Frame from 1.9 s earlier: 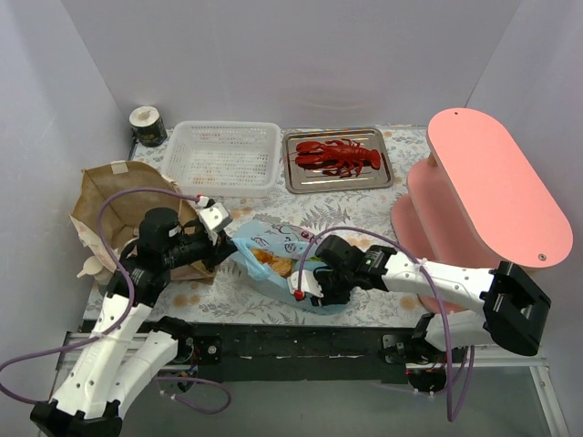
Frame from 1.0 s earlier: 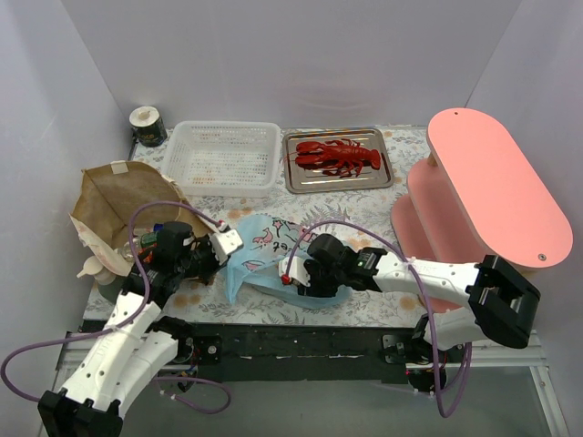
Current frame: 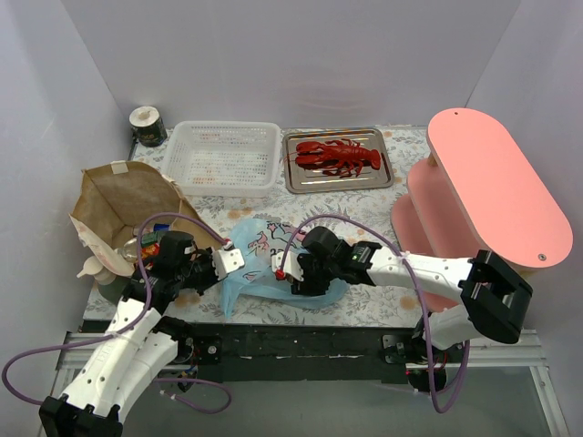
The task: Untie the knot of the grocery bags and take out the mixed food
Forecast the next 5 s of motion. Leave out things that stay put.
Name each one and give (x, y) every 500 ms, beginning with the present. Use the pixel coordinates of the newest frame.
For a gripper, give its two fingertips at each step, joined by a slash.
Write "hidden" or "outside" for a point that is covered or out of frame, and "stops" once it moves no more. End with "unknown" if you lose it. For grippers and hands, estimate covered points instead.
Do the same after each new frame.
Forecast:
light blue plastic grocery bag: (284, 265) (286, 260) (288, 257) (289, 254) (292, 252) (291, 249) (289, 250) (289, 255) (286, 260) (282, 266) (289, 266)
green and white celery stalk: hidden (299, 256) (298, 254) (298, 249) (298, 243) (295, 244) (294, 246) (294, 252) (290, 258) (286, 263) (296, 260)
orange-red carrot with green leaves: hidden hidden hidden hidden (307, 234) (313, 235) (307, 236) (307, 242) (303, 245) (300, 255) (310, 253)
round golden bread bun: hidden (278, 261) (277, 260) (276, 257) (277, 253) (280, 255) (279, 261) (276, 268) (270, 278) (266, 285) (274, 286)
robot's left gripper: (224, 273)/(224, 274) (228, 260)/(229, 261) (234, 254)/(235, 255) (234, 251)/(235, 252) (228, 237)/(229, 237) (235, 235)/(236, 236) (235, 236)/(236, 237) (235, 236)/(236, 237) (230, 232)/(231, 232) (224, 235)/(225, 236) (224, 238)/(225, 239)
robot's right gripper: (302, 293)/(300, 274) (299, 265)/(301, 248) (296, 256)/(299, 241) (301, 244)/(301, 244) (315, 236)/(315, 236) (293, 235)/(293, 232) (281, 236)/(283, 228) (284, 249)/(285, 236) (270, 261)/(271, 249) (267, 273)/(269, 256) (282, 255)/(282, 255)

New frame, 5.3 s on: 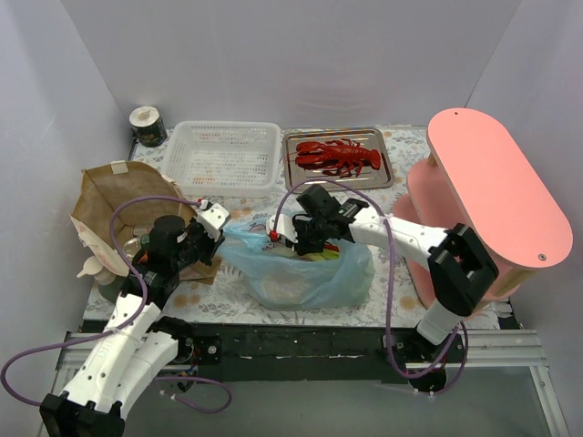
light blue plastic grocery bag: (299, 264) (302, 261) (307, 258) (311, 248) (310, 252) stops
green and white celery stalk: (310, 254) hidden (311, 249) (283, 201) (263, 130) (290, 80) (328, 124) (348, 158) (344, 176) (341, 169) (348, 168)
orange-red carrot with green leaves: (323, 246) hidden (321, 259) (317, 251) stops
round golden bread bun: (286, 281) hidden (293, 268) stops
red toy lobster: (337, 157) (337, 157) (337, 157) (337, 157) (337, 157) (337, 157) (337, 158) (337, 158) (337, 155) (332, 146) (332, 146)
robot's left gripper: (223, 236)/(224, 237) (217, 217)/(218, 218) (221, 224)/(232, 233) (223, 224)/(239, 238) (224, 225)/(236, 235) (228, 244)/(229, 245) (218, 247)/(219, 248) (222, 252)/(223, 253) (223, 245)/(224, 246) stops
robot's right gripper: (299, 251)/(298, 250) (311, 257)/(311, 256) (305, 247)/(305, 246) (270, 189)/(270, 188) (248, 104)/(248, 103) (283, 52)/(283, 52) (320, 121)/(320, 120) (337, 144)/(336, 144) (329, 167)/(328, 167) (323, 161)/(323, 160) (333, 174)/(320, 153)

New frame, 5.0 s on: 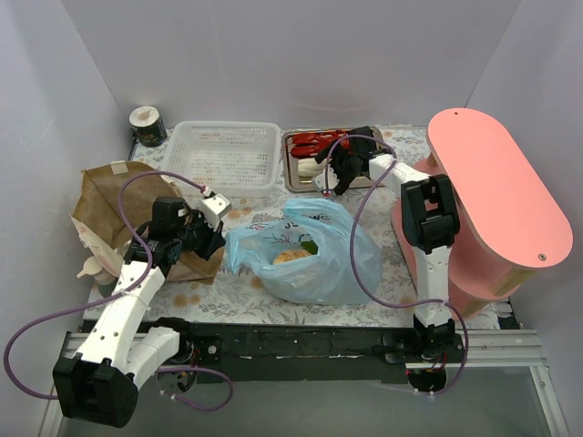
light blue plastic grocery bag: (306, 252) (308, 252) (308, 258) (305, 263) (304, 265) (308, 257) (295, 262) (297, 257) (300, 255) (297, 256) (294, 256)
orange-red carrot with green leaves: (318, 252) (318, 251) (318, 251) hidden hidden (304, 250) (299, 246) (300, 242) (301, 238) (299, 248) hidden
small chocolate-striped donut: hidden hidden hidden hidden hidden (326, 275) hidden (324, 267) (323, 267) (323, 266) (320, 262)
robot's left gripper: (225, 241)/(226, 242) (229, 240)/(230, 240) (226, 185)/(248, 203) (261, 205)/(275, 224) (283, 228)/(286, 236) (287, 217)/(288, 218) (273, 238)/(275, 241) (271, 218)/(272, 219) stops
robot's right gripper: (334, 174)/(321, 153) (330, 167)/(324, 137) (267, 211)/(266, 187) (304, 277)/(303, 263) (311, 280)/(310, 264) (340, 299)/(334, 286) (308, 270)/(304, 261) (314, 246)/(313, 243) (303, 244)/(302, 238) (294, 254)/(294, 254) (308, 241)/(308, 241)

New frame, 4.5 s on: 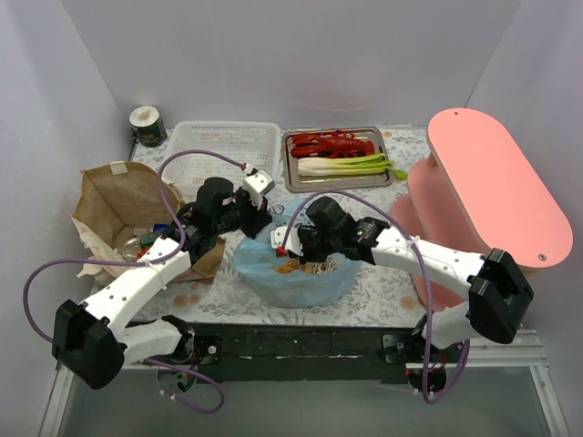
orange-red carrot with green leaves: (299, 249) hidden hidden hidden (301, 243) (297, 225) (290, 153) (313, 164) (337, 174) (340, 177) (343, 178)
robot's left gripper: (273, 217)/(274, 218) (273, 220)/(274, 221) (272, 222)/(273, 223) (272, 223)/(273, 224) (264, 213)/(265, 214) (264, 211)/(268, 214) (261, 223)/(263, 226) stops
robot's right gripper: (295, 254)/(295, 254) (308, 241)/(308, 241) (305, 243)/(305, 235) (303, 252)/(303, 245) (307, 247)/(306, 238) (291, 222)/(291, 212) (293, 156)/(296, 146) (326, 163)/(329, 156) (341, 177)/(341, 170) stops

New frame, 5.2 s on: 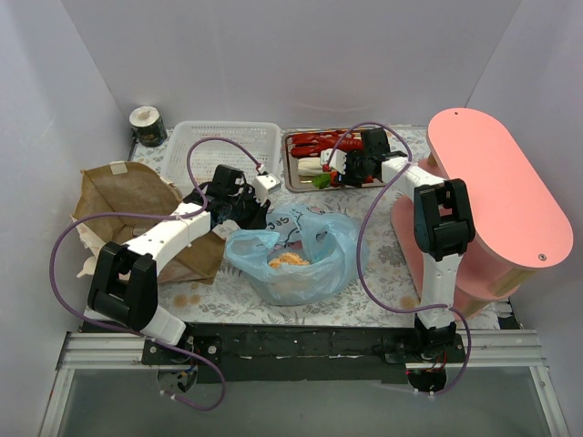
round golden bread bun: (289, 267) (289, 267) (290, 265) (291, 266) (288, 265) (287, 266) (286, 261) (286, 231) (300, 176) (309, 143) (305, 160)
small chocolate-striped donut: hidden hidden hidden (327, 272) hidden hidden hidden hidden hidden (320, 284) (320, 284)
robot's left gripper: (264, 224)/(267, 226) (263, 223)/(266, 226) (266, 216)/(268, 218) (273, 210)/(274, 211) (267, 217)/(268, 218) (263, 227)/(264, 228) (258, 223)/(259, 225) (252, 211)/(266, 227) (249, 164)/(271, 185) (263, 116)/(287, 133) (280, 132)/(299, 144)
robot's right gripper: (344, 181)/(345, 166) (342, 182)/(346, 167) (309, 165)/(311, 151) (292, 245)/(291, 242) (313, 323)/(311, 319) (295, 296)/(290, 281) (299, 280)/(299, 280) (300, 261)/(300, 261) (300, 183)/(300, 183) (315, 160)/(315, 160) (310, 172)/(310, 172)

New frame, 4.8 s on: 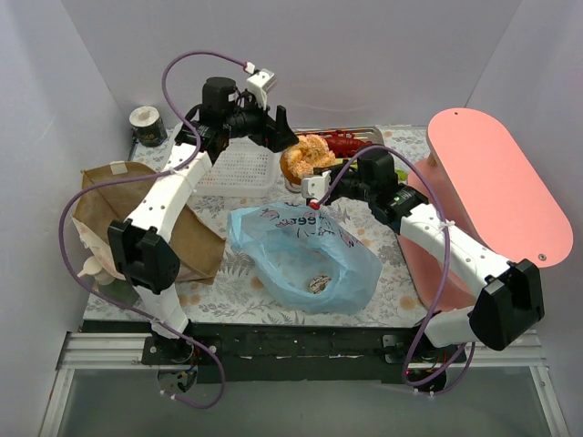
round golden bread bun: (306, 159) (303, 160) (301, 159) (263, 114) (235, 124) (221, 132) (208, 143) (211, 150) (210, 155) stops
robot's left gripper: (278, 126)/(299, 139) (284, 135)/(301, 145) (294, 148)/(295, 148) (249, 102)/(251, 102) (223, 116)/(224, 116) (205, 132)/(207, 131) (193, 139)/(194, 138) (190, 150)/(205, 141) (193, 133)/(214, 123) (225, 143)/(243, 151) (242, 195)/(256, 210)
robot's right gripper: (312, 171)/(312, 171) (307, 171)/(307, 171) (306, 181)/(307, 156) (316, 167)/(334, 137) (313, 174)/(328, 145) (309, 170)/(323, 142) (306, 166)/(320, 138) (306, 168)/(320, 140) (309, 168)/(323, 139) (307, 187)/(314, 152) (290, 243)/(286, 232)

